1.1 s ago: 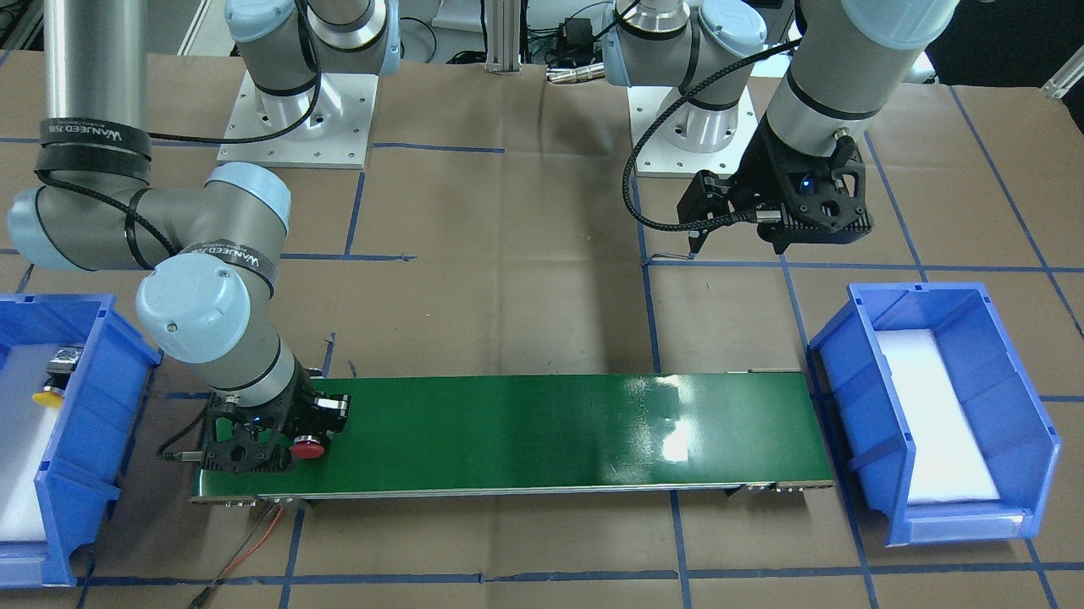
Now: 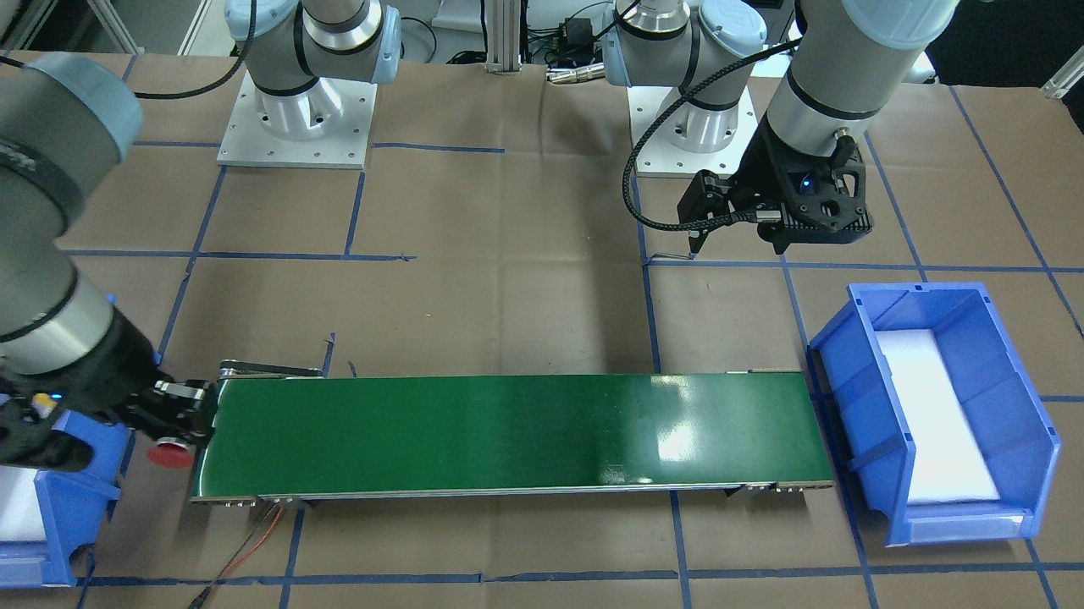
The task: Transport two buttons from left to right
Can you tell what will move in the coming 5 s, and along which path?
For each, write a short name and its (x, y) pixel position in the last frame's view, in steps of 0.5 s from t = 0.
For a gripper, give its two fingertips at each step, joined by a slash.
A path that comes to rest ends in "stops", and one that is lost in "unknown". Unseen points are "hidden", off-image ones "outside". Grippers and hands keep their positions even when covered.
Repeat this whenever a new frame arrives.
red push button: (174, 436) (105, 445) (35, 453) (5, 458) (13, 460) (20, 462) stops
robot's right gripper: (3, 446)/outside outside outside (23, 471)/outside (35, 464)/(5, 465) (31, 471)/outside outside outside (190, 303)/(82, 311) (337, 256)/(248, 258) (321, 221)/(233, 219)

